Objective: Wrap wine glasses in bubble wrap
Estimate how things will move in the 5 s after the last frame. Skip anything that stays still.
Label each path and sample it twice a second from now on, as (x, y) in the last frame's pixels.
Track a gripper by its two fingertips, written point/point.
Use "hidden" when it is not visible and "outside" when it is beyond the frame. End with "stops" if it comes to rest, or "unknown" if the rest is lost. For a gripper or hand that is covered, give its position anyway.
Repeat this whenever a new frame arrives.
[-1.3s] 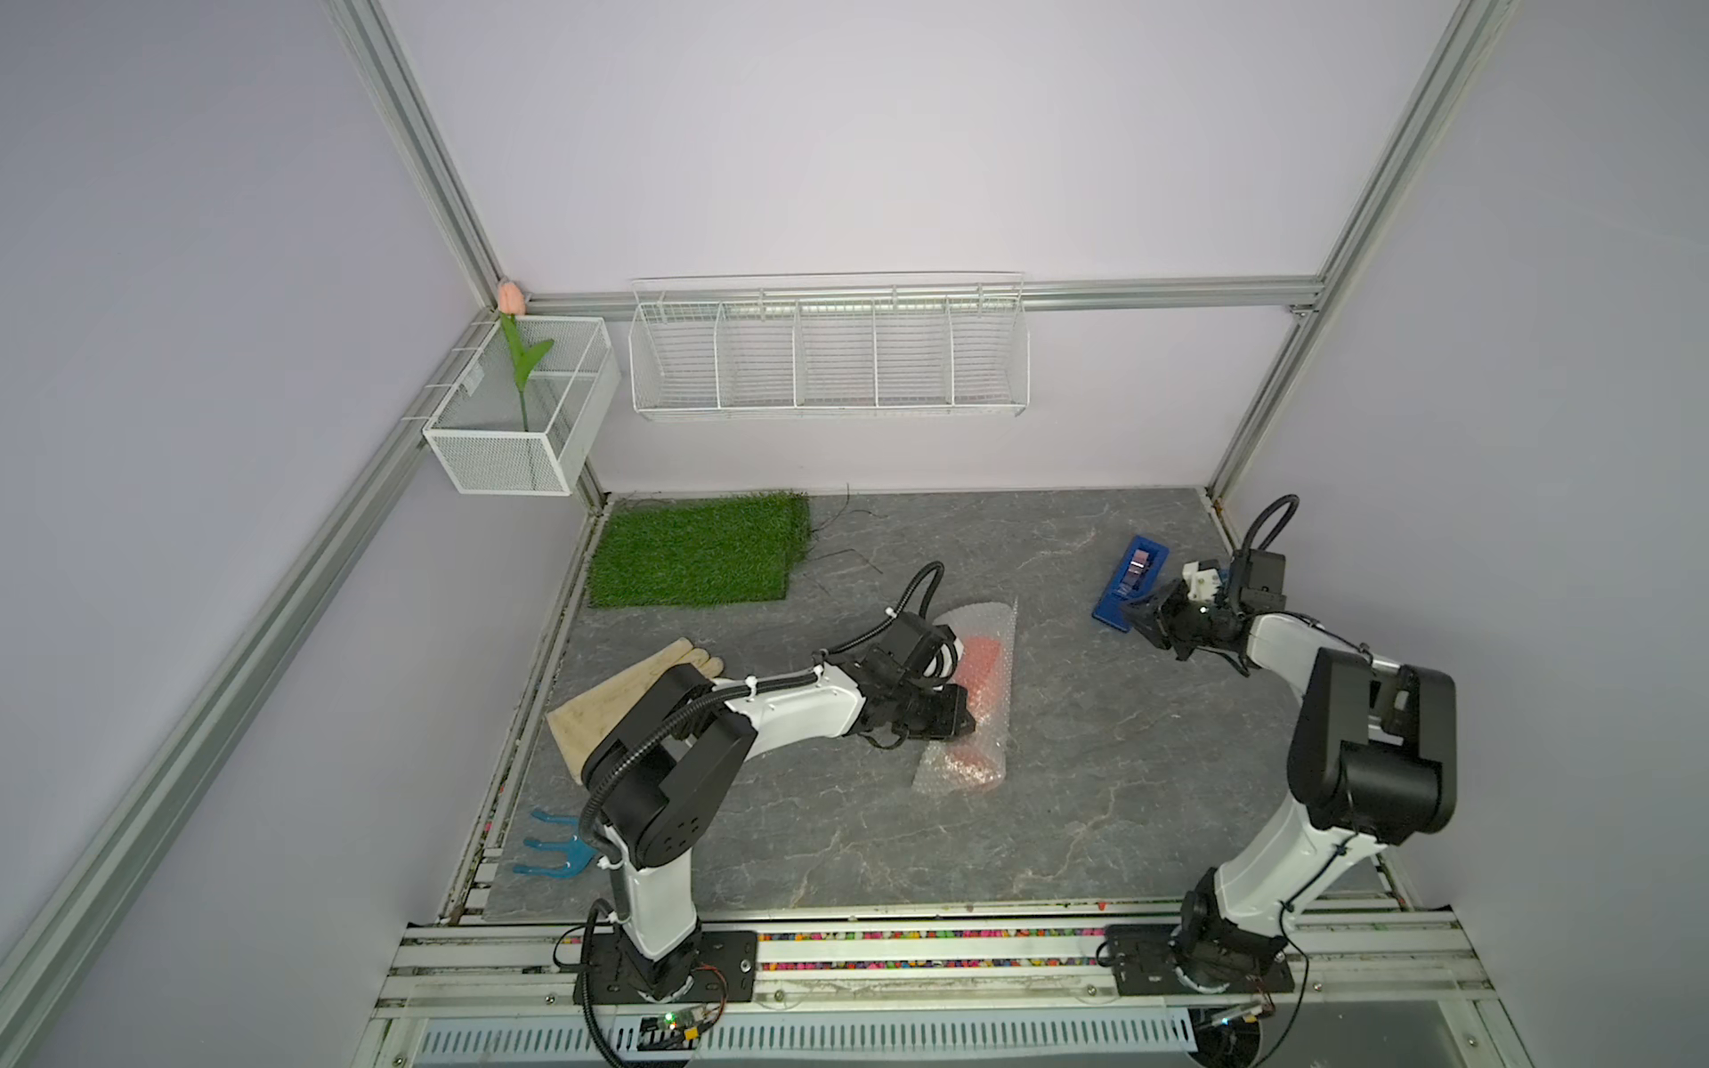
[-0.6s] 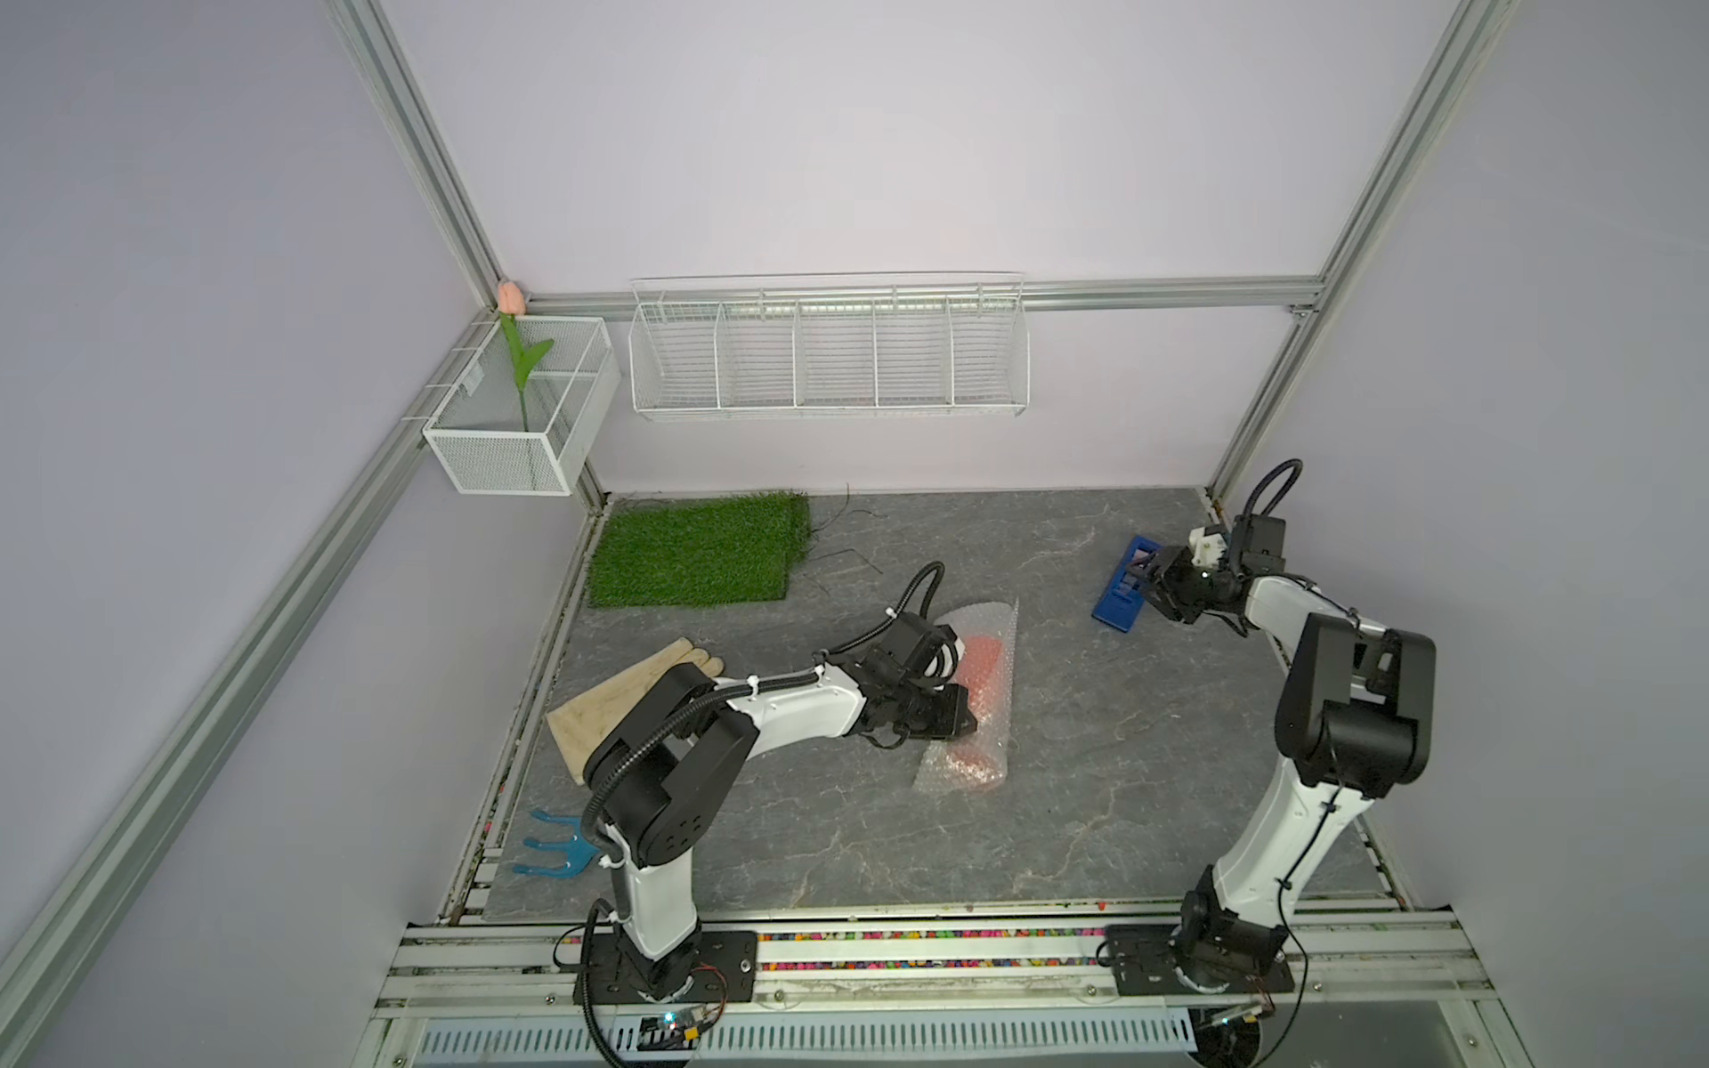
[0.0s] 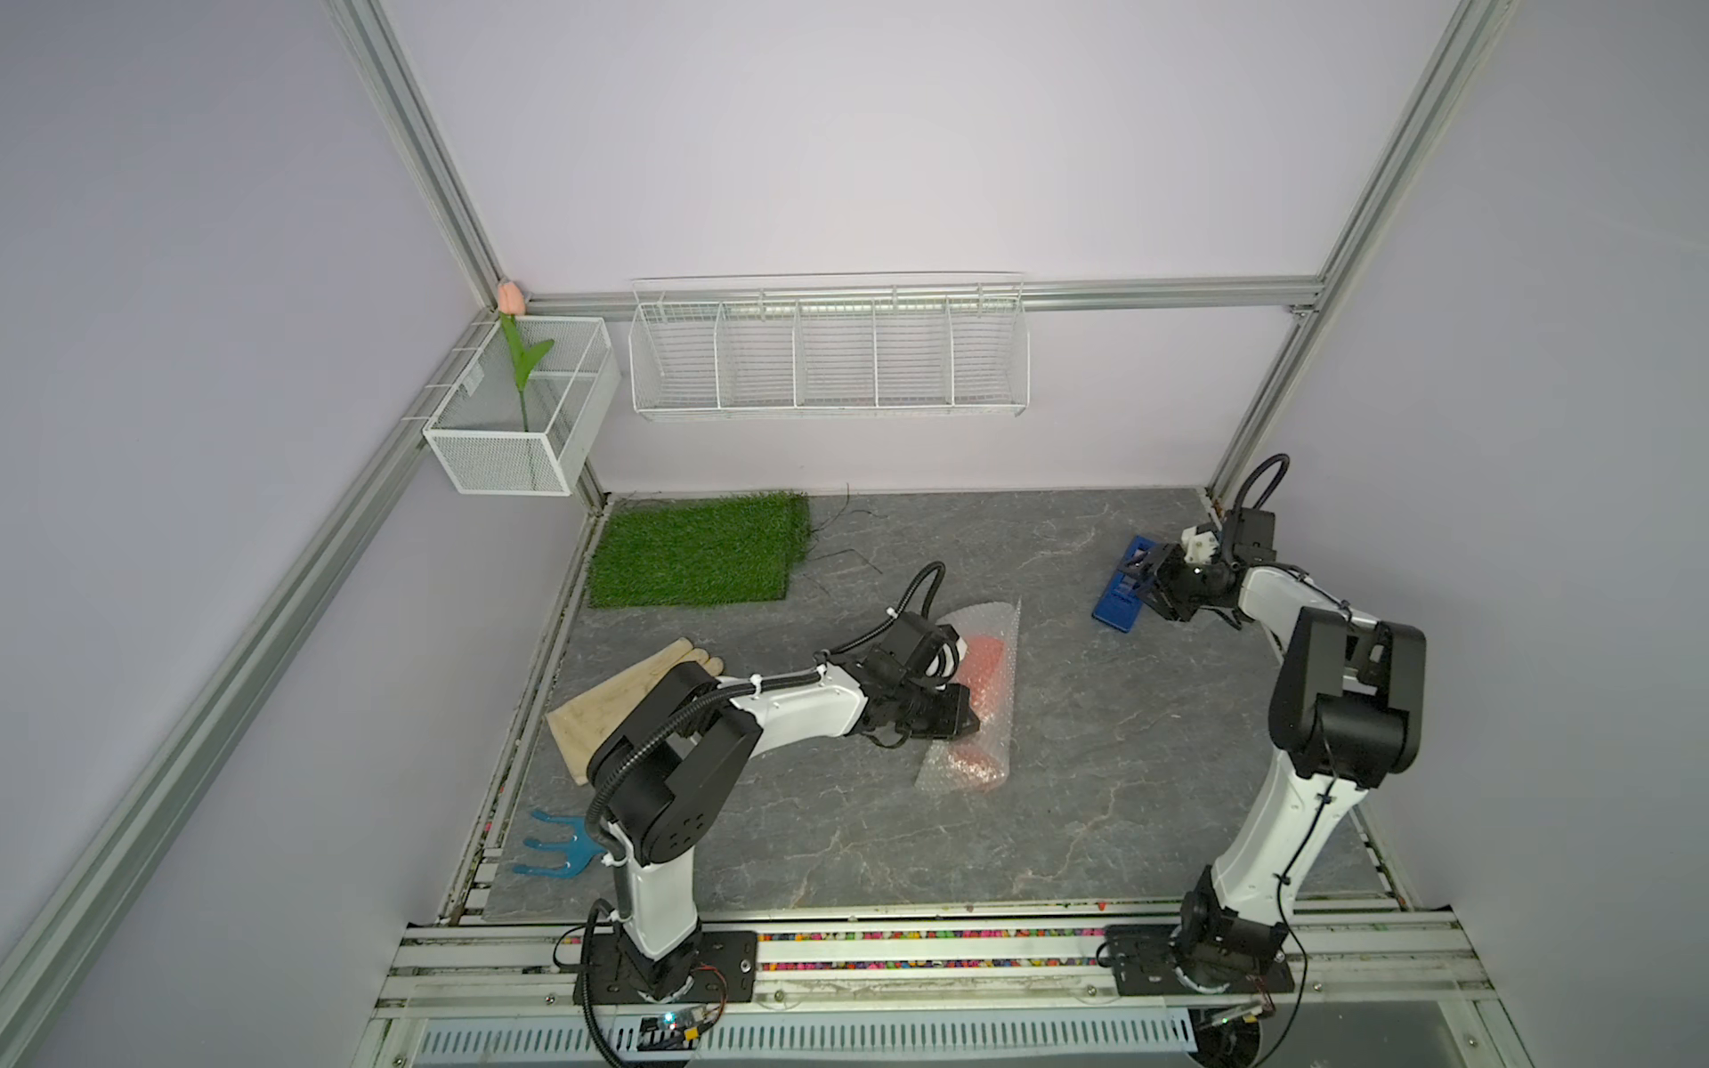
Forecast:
robot's right gripper: (1119, 563)/(1136, 586) (1115, 555)/(1131, 578) (1110, 551)/(1125, 574) (1110, 551)/(1121, 572) (1115, 560)/(1120, 572) (1119, 571)/(1120, 572) (1111, 578)/(1111, 579) (1107, 577)/(1107, 578) (1098, 602)/(1099, 604) (1101, 609)/(1101, 610) (1099, 640)/(1099, 641)

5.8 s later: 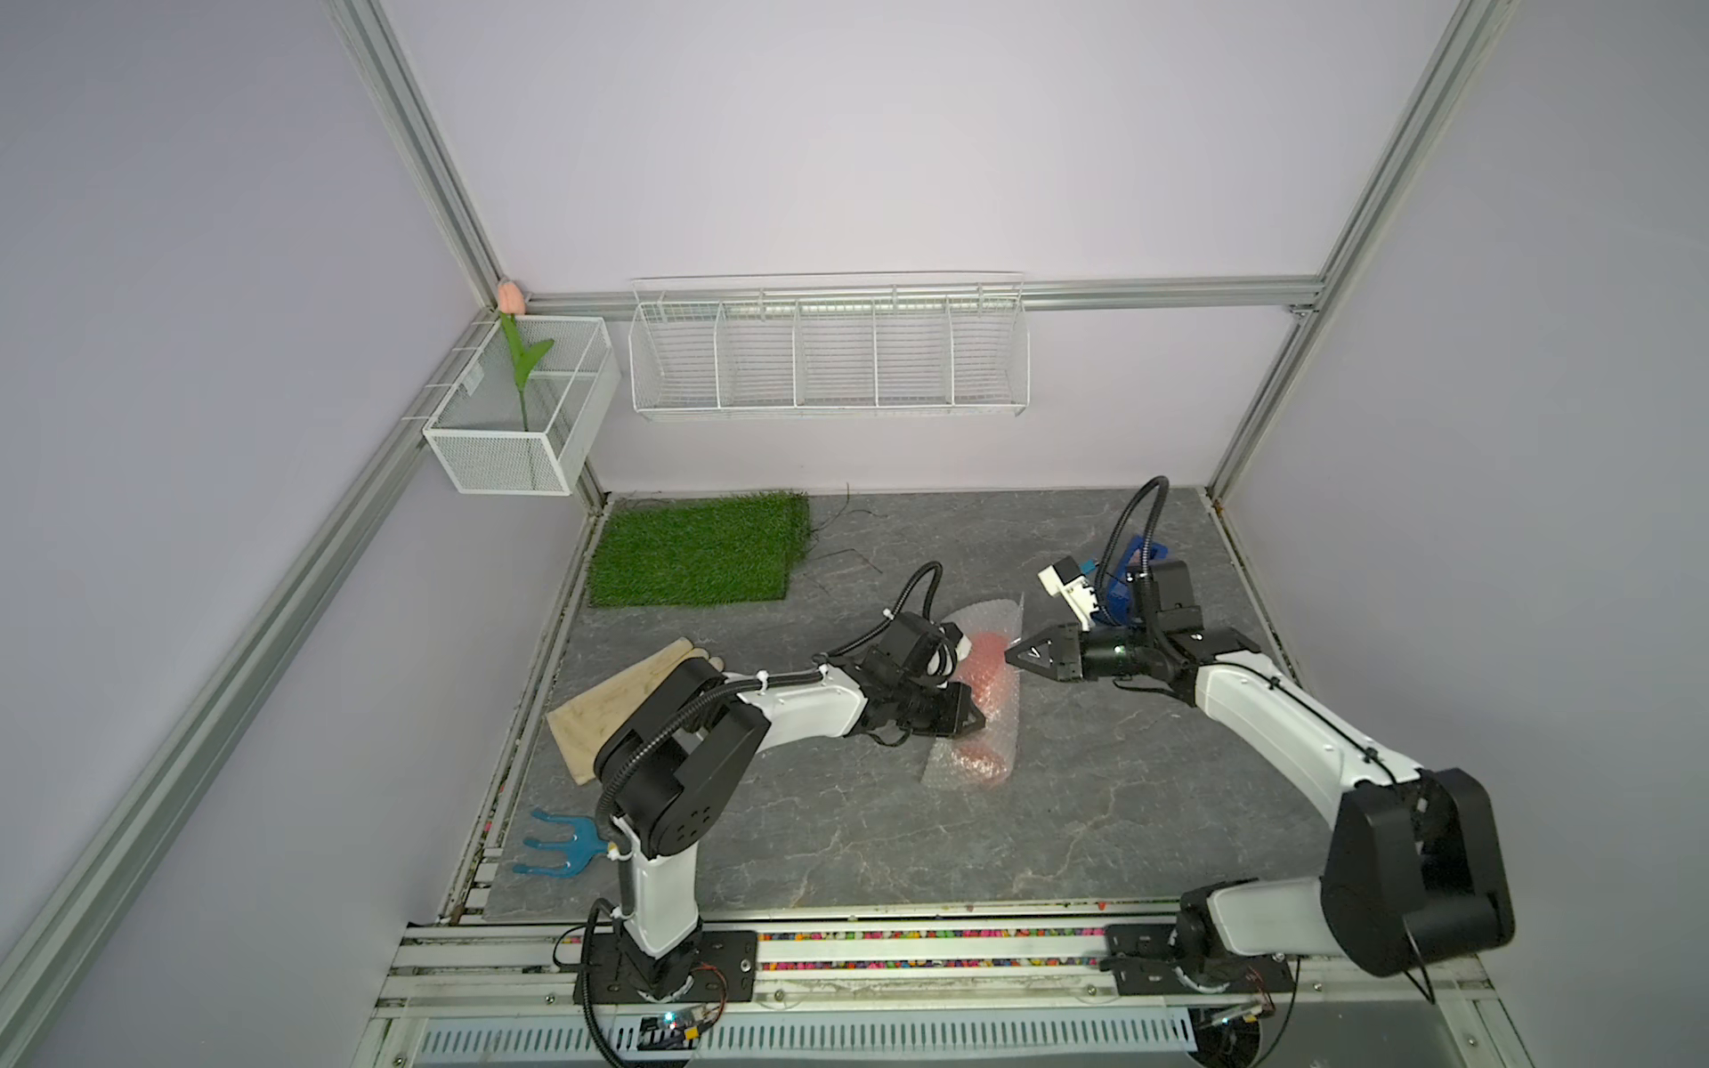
robot's right gripper: (1004, 658)/(1005, 658) (999, 709)/(1000, 709) (993, 687)/(994, 688) (989, 684)/(990, 684) (992, 682)/(994, 683) (988, 682)/(990, 682) (987, 687)/(988, 687) (992, 683)/(994, 683) (986, 677)/(997, 679) (986, 675)/(1004, 678) (990, 668)/(1008, 671)

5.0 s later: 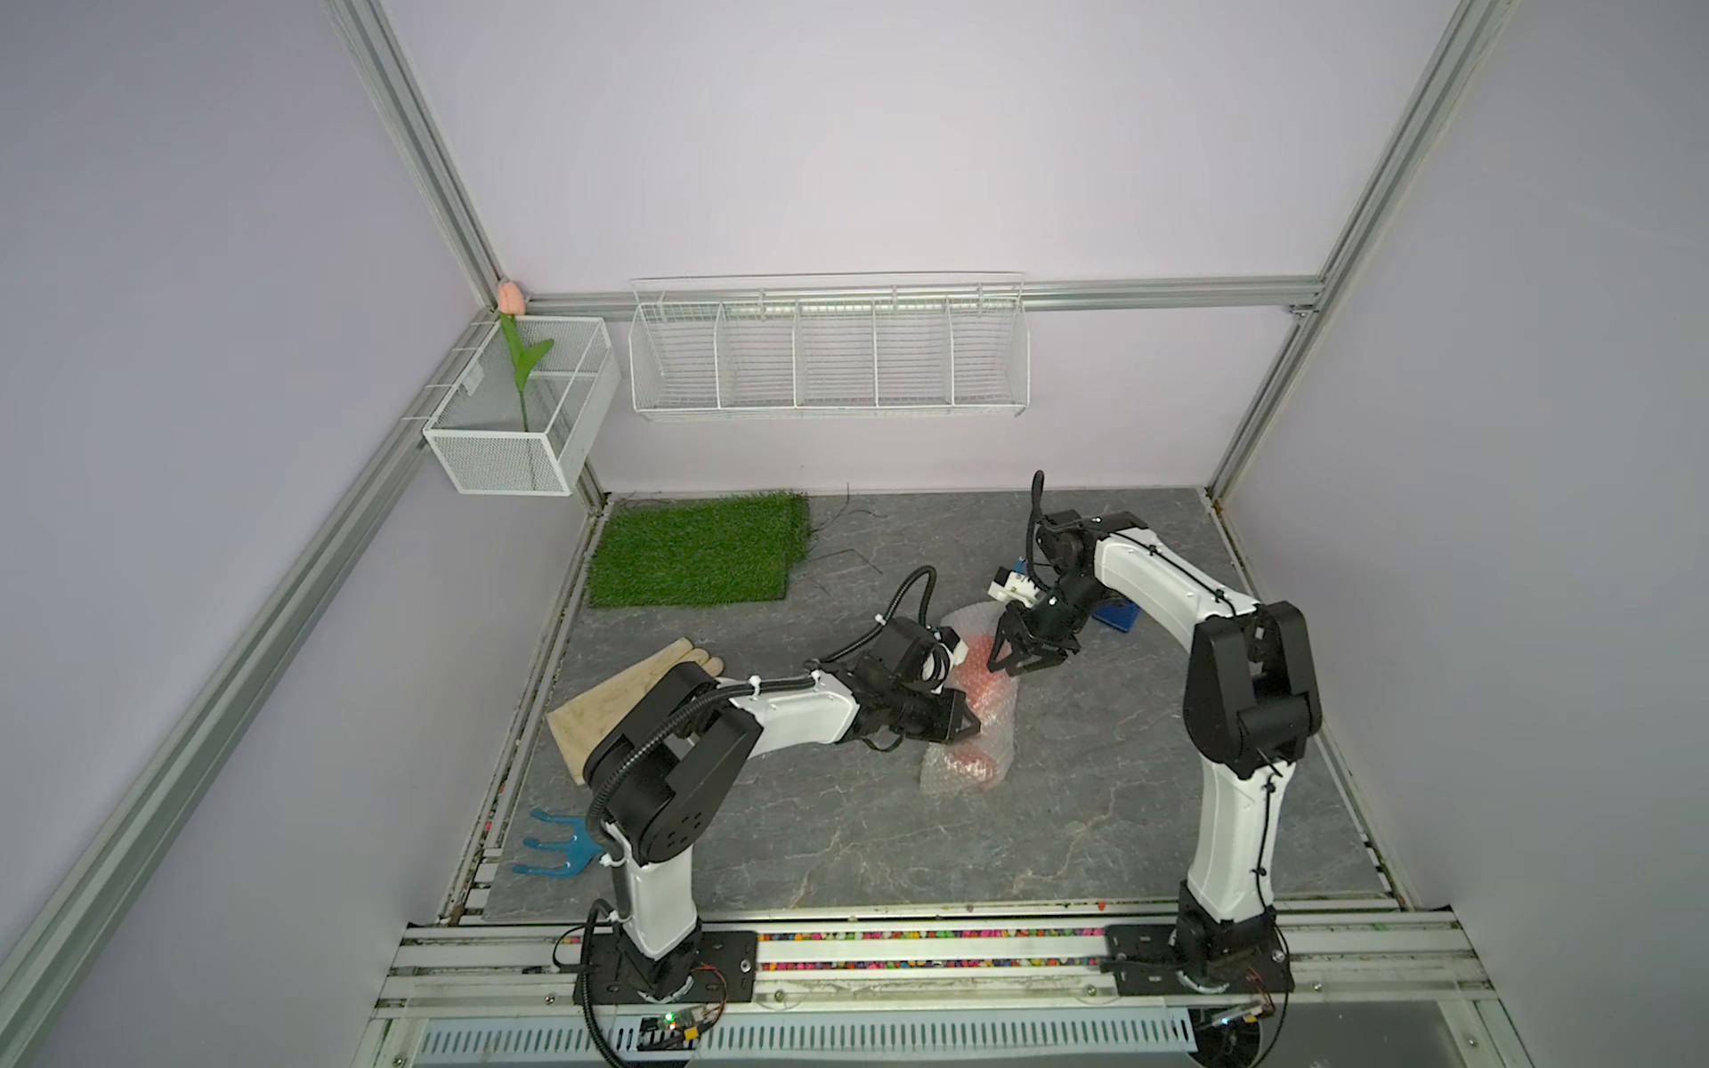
robot's right gripper: (990, 668)/(1008, 671) (989, 660)/(1008, 662) (972, 657)/(989, 657) (974, 668)/(989, 669) (976, 669)/(990, 671) (979, 667)/(988, 669) (981, 665)/(987, 667) (971, 663)/(973, 664) (964, 660)/(974, 663) (978, 640)/(991, 643) (980, 671)/(981, 671)

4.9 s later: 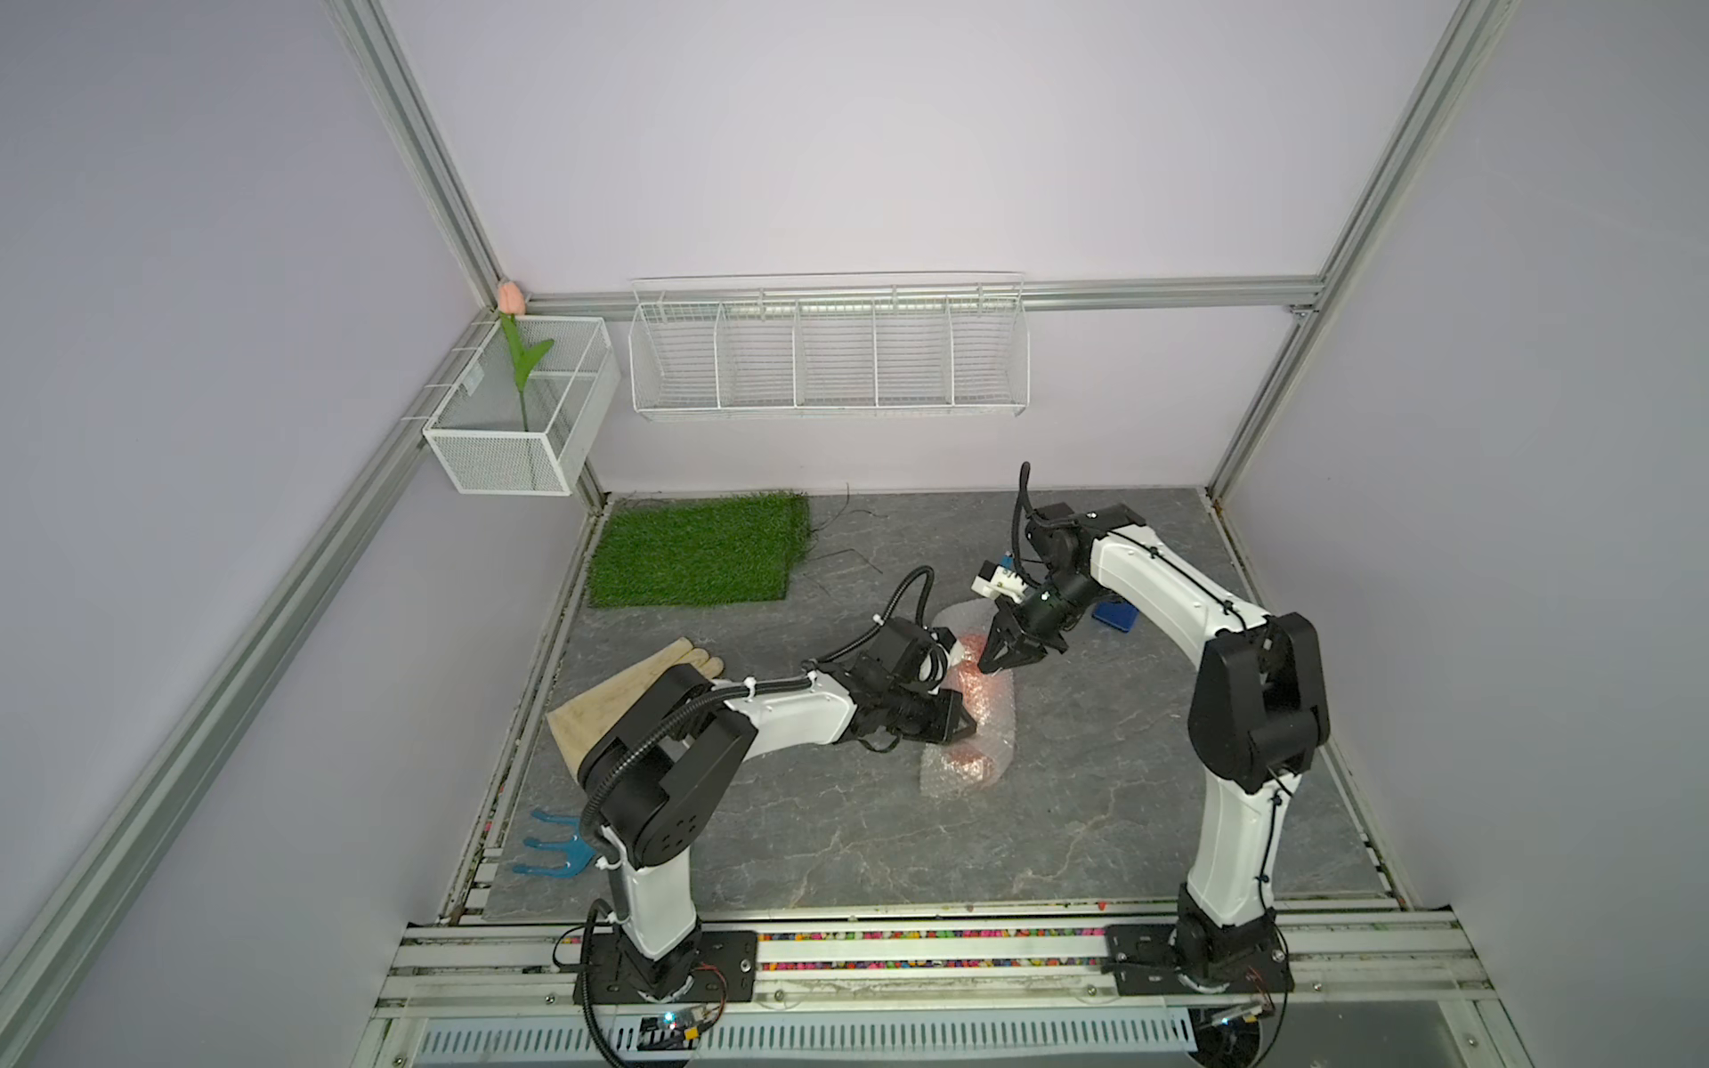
robot's right gripper: (981, 669)/(983, 669) (974, 668)/(975, 668) (980, 685)/(982, 685) (965, 671)/(967, 671) (956, 663)/(958, 663) (951, 664)/(955, 662) (954, 650)/(965, 642) (952, 623)/(963, 613) (984, 680)/(996, 678) (974, 670)/(985, 671) (967, 654)/(979, 655)

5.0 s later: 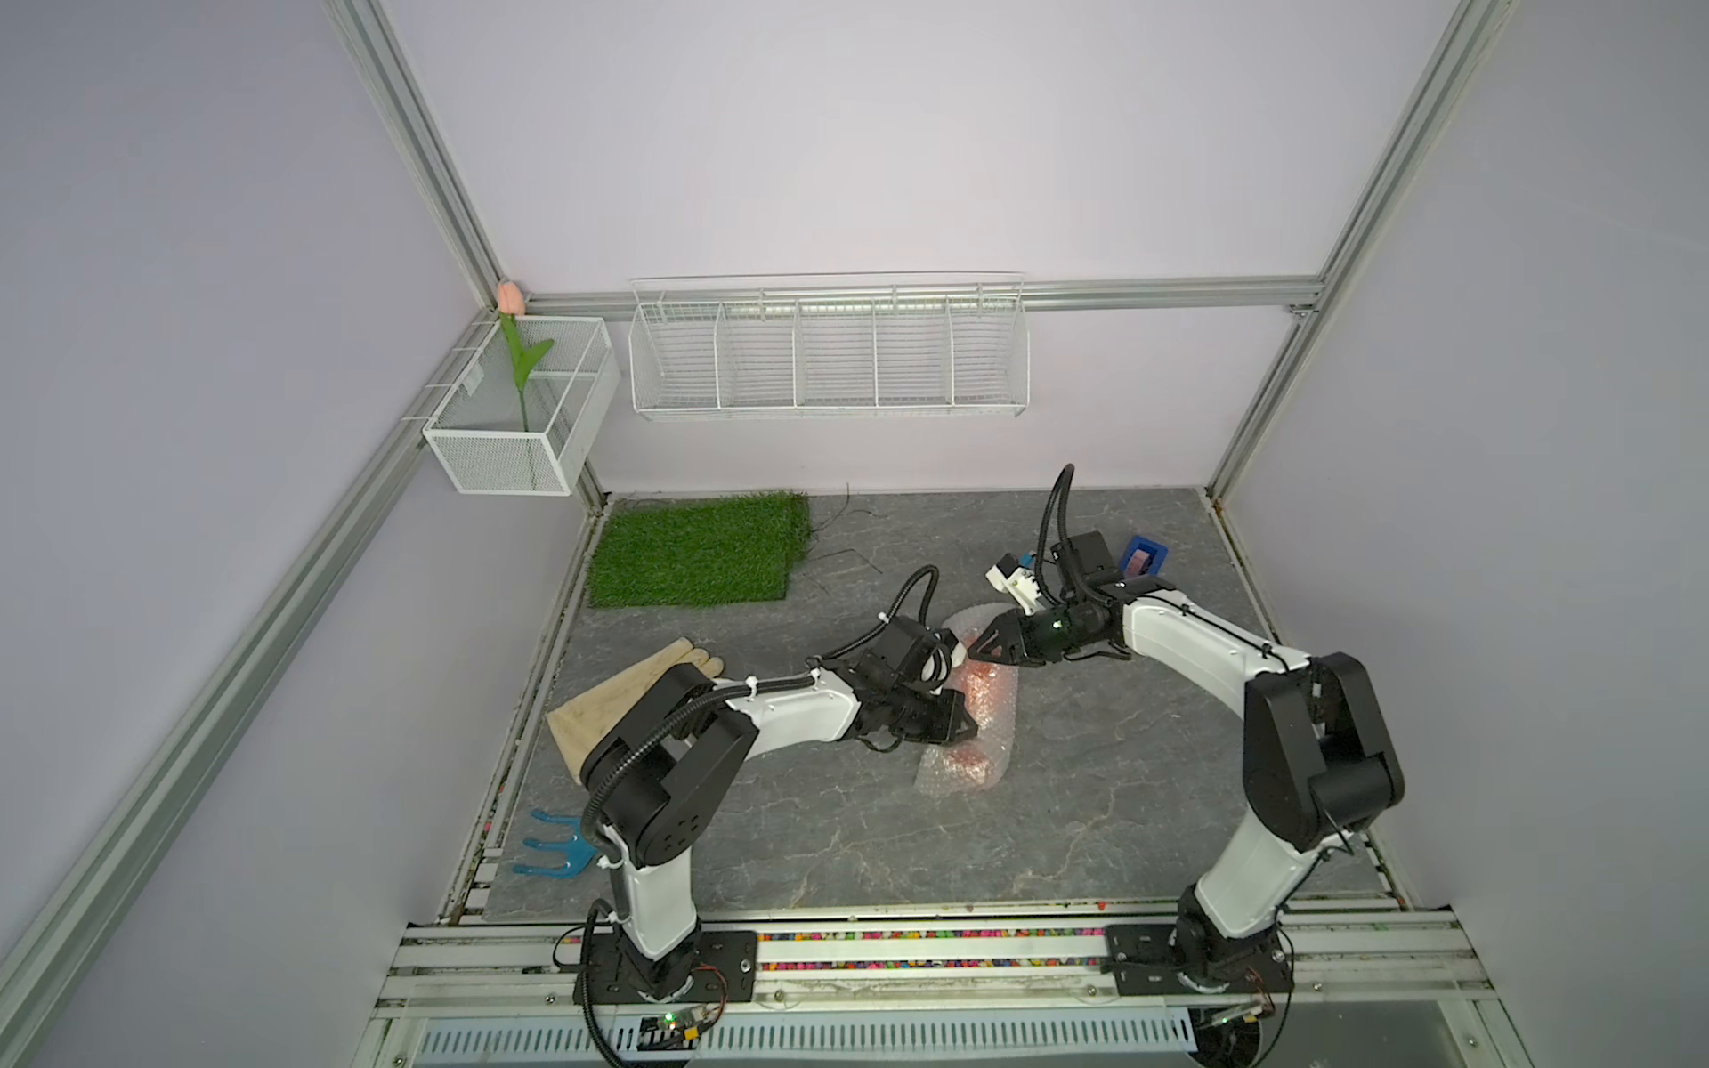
robot's left gripper: (969, 732)/(975, 733) (957, 731)/(975, 733) (937, 683)/(997, 689) (941, 668)/(1005, 674) (948, 667)/(1011, 675) (951, 676)/(1013, 686) (951, 671)/(1000, 677) (949, 616)/(995, 634) (959, 647)/(1002, 690) (953, 677)/(1002, 732) (928, 686)/(978, 742)
robot's right gripper: (967, 653)/(979, 654) (963, 644)/(975, 645) (1023, 627)/(1036, 630) (1009, 672)/(1021, 676) (1009, 666)/(1021, 671) (1030, 646)/(1042, 652) (1046, 638)/(1059, 644) (1063, 624)/(1077, 629) (1034, 636)/(1047, 634) (1007, 672)/(1021, 669) (967, 689)/(982, 684)

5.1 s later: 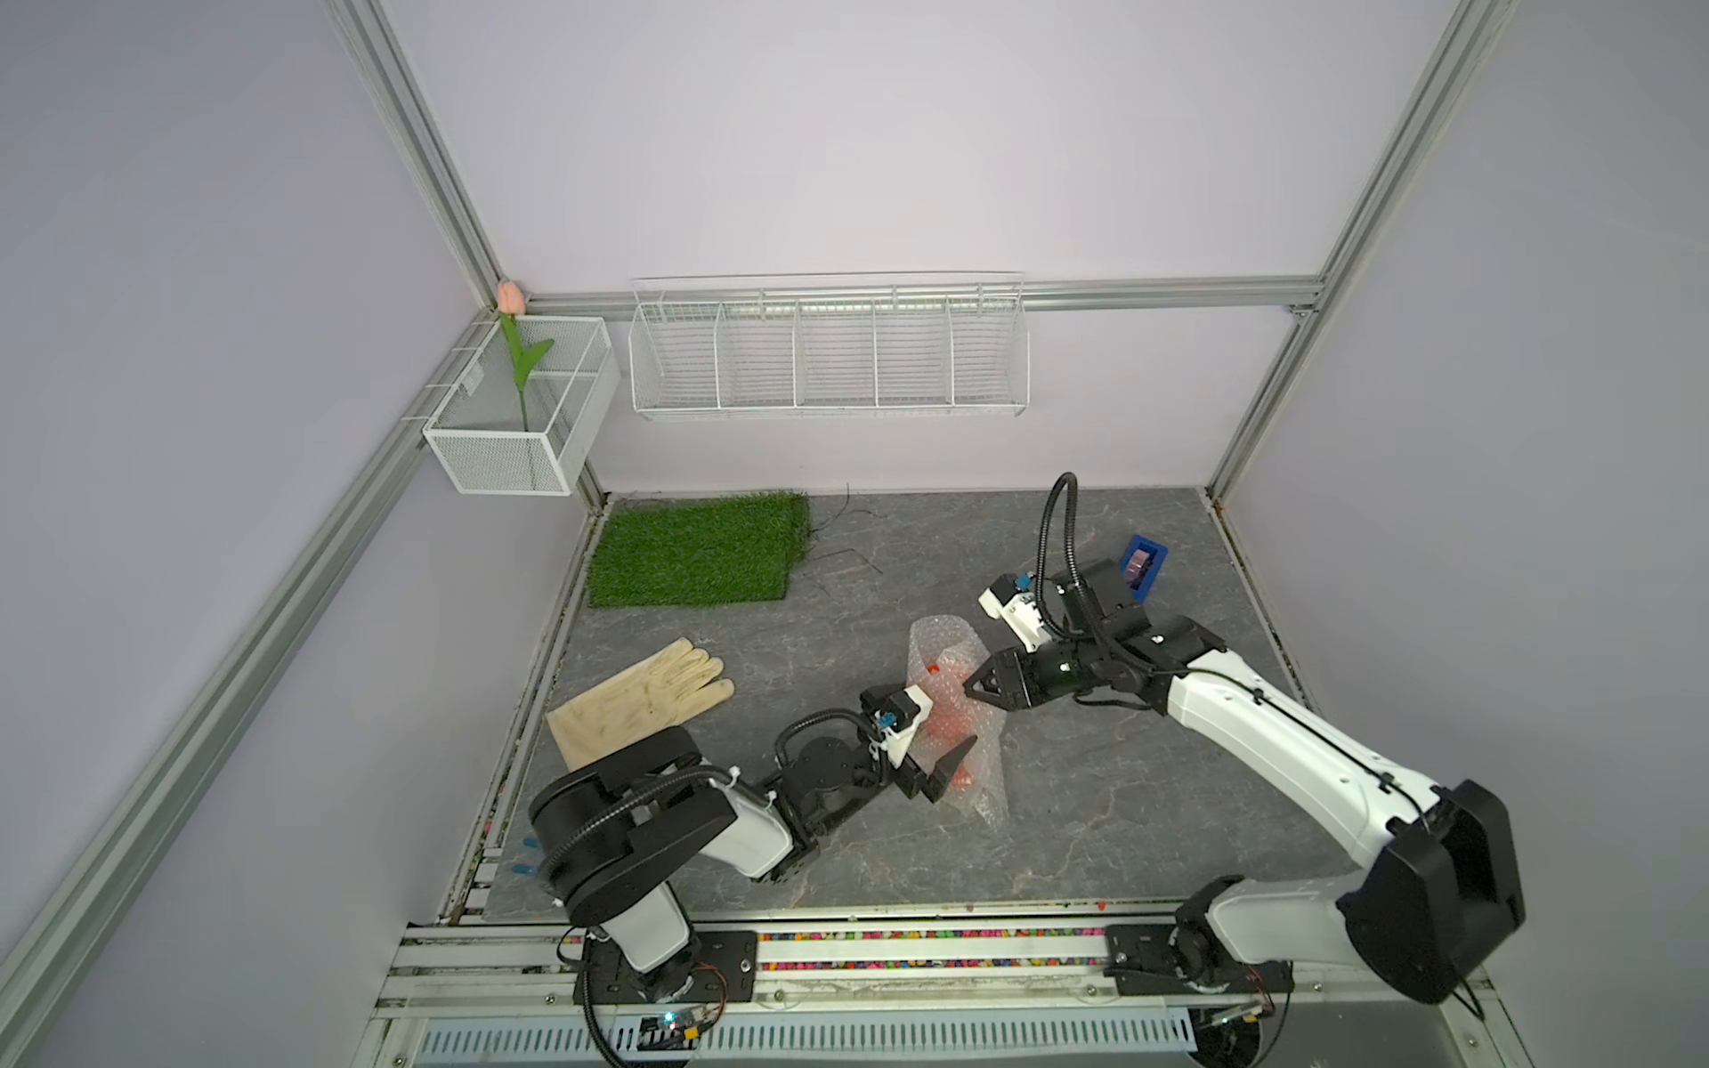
red wine glass in bubble wrap: (953, 713) (943, 713) (937, 721) (943, 734) (943, 739) stops
robot's left gripper: (923, 683)/(974, 739) (884, 657)/(944, 713) (903, 641)/(936, 674) (933, 702)/(941, 714) (945, 701)/(953, 712) (888, 642)/(910, 656) (932, 701)/(940, 707) (947, 705)/(952, 709) (949, 699)/(952, 701) (933, 691)/(947, 698) (916, 663)/(933, 670)
robot's right gripper: (964, 689)/(979, 684) (958, 688)/(974, 682) (947, 690)/(962, 684) (973, 661)/(990, 655) (948, 669)/(964, 664) (947, 688)/(953, 686) (944, 690)/(951, 687) (954, 687)/(967, 683) (946, 723)/(956, 718) (938, 716)/(949, 712) (935, 714)/(944, 711)

